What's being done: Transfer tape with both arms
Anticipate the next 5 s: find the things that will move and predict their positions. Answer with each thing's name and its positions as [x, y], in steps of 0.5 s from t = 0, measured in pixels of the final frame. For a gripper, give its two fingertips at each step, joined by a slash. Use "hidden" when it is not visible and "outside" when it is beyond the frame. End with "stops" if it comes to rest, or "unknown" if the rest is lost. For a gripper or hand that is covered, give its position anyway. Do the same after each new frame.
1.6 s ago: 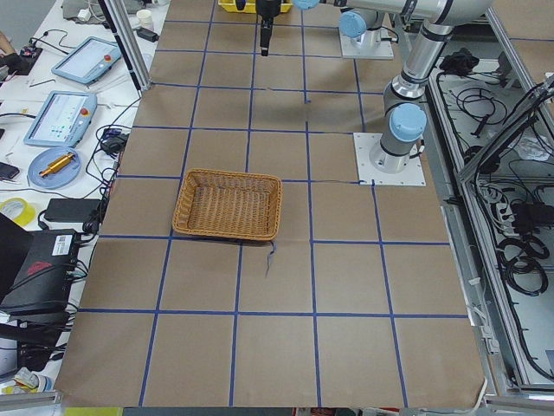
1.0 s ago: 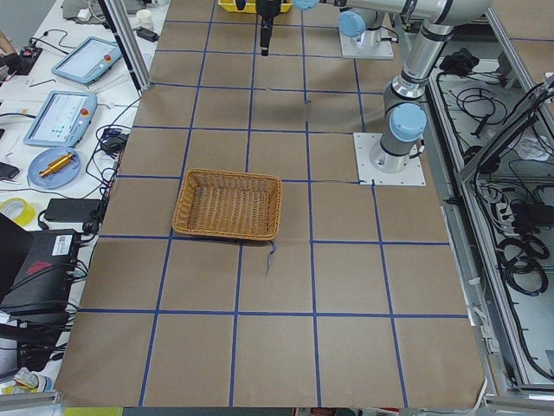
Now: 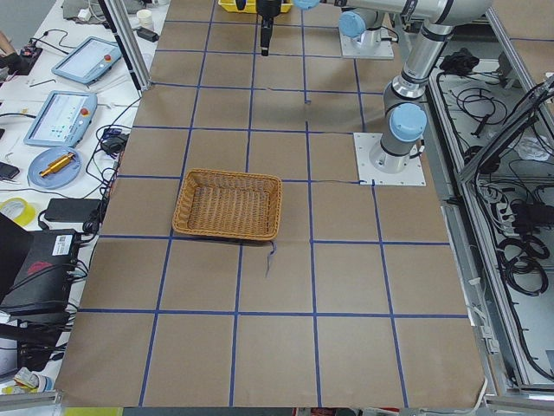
yellow tape roll: hidden hidden [231, 47] [232, 70] [237, 83] [243, 84] [246, 85] [241, 85] [232, 84] [226, 93] [229, 138]
robot's left gripper: [265, 57]/[267, 42] [265, 57]/[267, 42] [265, 58]/[267, 42] [265, 58]/[267, 42] [263, 72]/[265, 56] [263, 96]/[258, 79] [261, 97]/[251, 81] [257, 96]/[244, 82] [249, 96]/[244, 89] [231, 95]/[230, 92] [223, 144]/[224, 140]
robot's right gripper: outside outside [233, 30]/[233, 27] [233, 73]/[233, 70] [240, 77]/[241, 75] [247, 77]/[248, 71] [238, 39]/[242, 29] outside outside stops

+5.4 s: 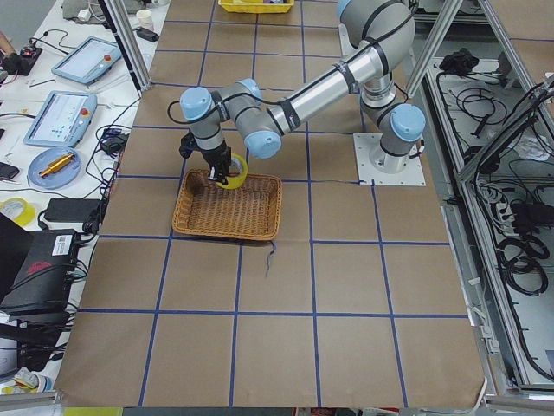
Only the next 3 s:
yellow tape roll: [231, 171] [226, 193] [224, 203] stops
robot's left gripper: [227, 184]/[229, 179] [226, 207]/[228, 201] [219, 185]/[228, 165] [236, 107]/[240, 89] [256, 65]/[256, 49] [259, 62]/[261, 46] [259, 61]/[261, 45]

